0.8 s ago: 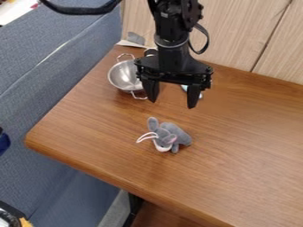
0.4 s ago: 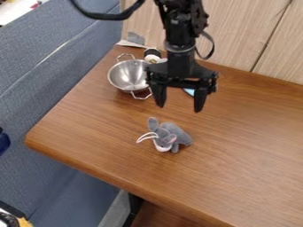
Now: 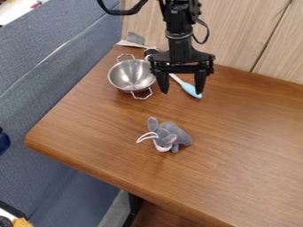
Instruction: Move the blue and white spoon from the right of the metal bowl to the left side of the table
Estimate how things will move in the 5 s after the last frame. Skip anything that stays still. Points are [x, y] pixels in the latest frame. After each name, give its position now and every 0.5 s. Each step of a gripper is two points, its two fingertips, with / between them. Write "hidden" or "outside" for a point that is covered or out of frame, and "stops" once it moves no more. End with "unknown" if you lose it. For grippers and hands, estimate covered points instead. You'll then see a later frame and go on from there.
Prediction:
blue and white spoon: [179, 79] [179, 79] [180, 79] [184, 81] [187, 82] [186, 81] [168, 69] [142, 78] [112, 102] [88, 120] [90, 114]
black robot gripper: [165, 93]/[199, 94] [171, 94]/[202, 91] [177, 95]/[204, 91] [181, 96]/[203, 94] [185, 98]/[202, 96] [184, 98]/[197, 97] [162, 88]/[177, 88] [135, 99]/[150, 98] [103, 123]/[117, 122] [79, 141]/[93, 139] [81, 134]/[102, 132]

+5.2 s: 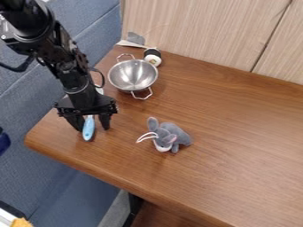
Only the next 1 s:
black robot gripper: [81, 131]/[106, 129] [77, 115]/[108, 117] [73, 99]/[110, 105]

